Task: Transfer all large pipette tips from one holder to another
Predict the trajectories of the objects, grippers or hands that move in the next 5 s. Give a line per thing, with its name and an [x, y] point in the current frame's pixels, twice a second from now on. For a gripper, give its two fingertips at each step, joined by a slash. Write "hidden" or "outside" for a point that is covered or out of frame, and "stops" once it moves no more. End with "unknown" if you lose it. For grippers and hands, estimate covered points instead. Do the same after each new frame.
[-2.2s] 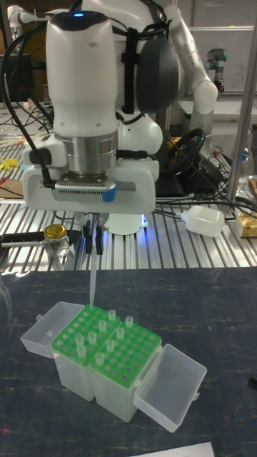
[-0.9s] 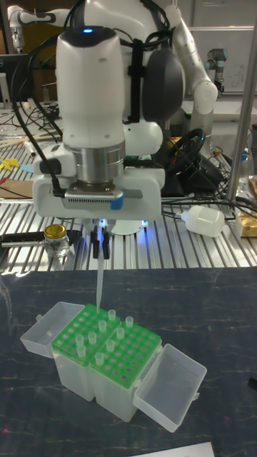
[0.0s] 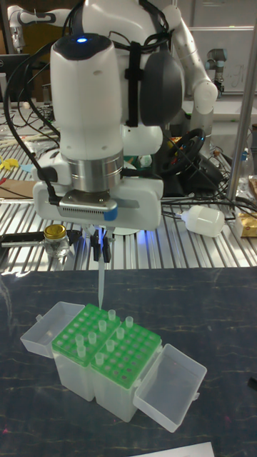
large translucent pipette tip: [101, 281] [101, 281] [99, 281] [96, 282] [93, 284] [93, 285] [94, 286] [95, 288] stops
robot gripper: [97, 261]/[107, 262] [97, 261]/[107, 262] [95, 261]/[105, 263] [91, 261]/[101, 263] [88, 262]/[98, 264] [88, 264]/[98, 266] [88, 265]/[99, 267] [89, 267]/[99, 269] stops

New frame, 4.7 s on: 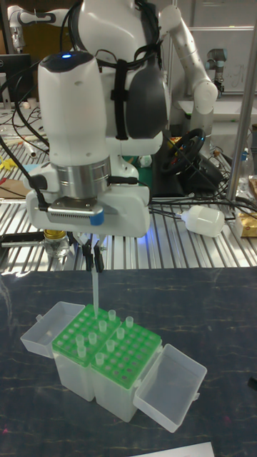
large translucent pipette tip: [96, 291] [96, 287] [96, 282] [96, 278] [95, 282] [95, 288] [95, 294] [94, 301] [94, 309] [94, 322] [94, 335]
robot gripper: [90, 270]/[100, 272] [90, 266]/[100, 267] [90, 260]/[100, 262] [91, 254]/[101, 257] [91, 258]/[100, 261] [90, 265]/[100, 268] [90, 272]/[100, 275] [90, 279]/[99, 281] [87, 280]/[103, 284] [82, 279]/[110, 287] [78, 278]/[116, 289]

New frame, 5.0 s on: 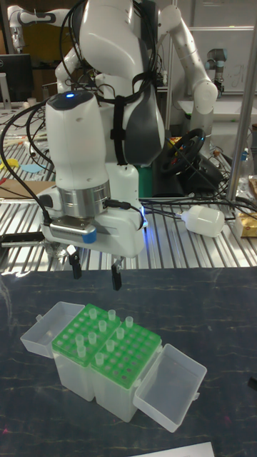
robot gripper: [78, 278]/[116, 289] [83, 276]/[118, 291] [90, 273]/[121, 292] [102, 274]/[127, 297] [114, 276]/[134, 303] [118, 280]/[136, 309] [121, 286]/[136, 315] [124, 292]/[137, 322] [124, 299]/[137, 331] [124, 306]/[137, 338] [124, 308]/[137, 341]

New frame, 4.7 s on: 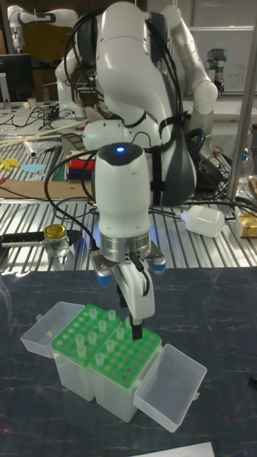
large translucent pipette tip: [128, 342] [128, 342] [128, 342] [128, 342] [128, 342] [130, 343] [130, 342] [130, 342] [131, 330] [132, 318] [132, 308]
robot gripper: [124, 307]/[137, 339] [124, 310]/[137, 342] [125, 312]/[136, 342] [126, 314]/[136, 339] [128, 316]/[136, 335] [130, 322]/[133, 328] [130, 322]/[133, 327] [131, 322]/[134, 327] [131, 309]/[135, 314] [132, 296]/[136, 301] [131, 286]/[136, 291]

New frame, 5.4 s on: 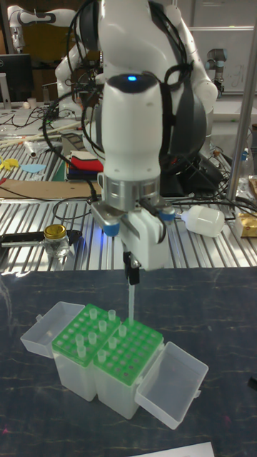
large translucent pipette tip: [132, 301] [128, 292] [123, 281] [117, 270] [108, 264] [94, 261] [89, 262] [89, 266] [89, 271] [91, 276] [91, 284]
robot gripper: [130, 279]/[135, 284] [125, 269]/[131, 274] [119, 257]/[125, 262] [113, 247]/[121, 251] [104, 241]/[113, 245] [90, 238]/[99, 241] [84, 240]/[93, 242] [84, 244]/[93, 247] [84, 249]/[93, 251] [86, 254]/[95, 256] [85, 256]/[98, 260]

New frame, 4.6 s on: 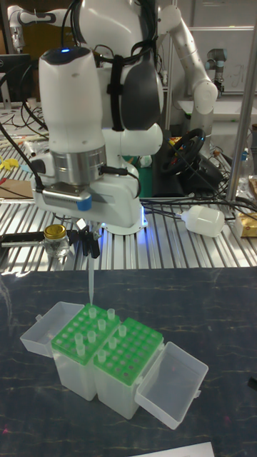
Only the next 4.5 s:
large translucent pipette tip: [91, 277] [91, 285] [92, 293] [92, 301] [92, 309] [92, 317] [92, 325] [92, 328] stops
robot gripper: [86, 255]/[96, 257] [84, 256]/[98, 260] [82, 258]/[101, 263] [80, 259]/[104, 266] [78, 260]/[107, 268] [76, 262]/[109, 271] [74, 263]/[112, 274] [77, 264]/[115, 278] [87, 267]/[120, 286] [97, 271]/[125, 295]

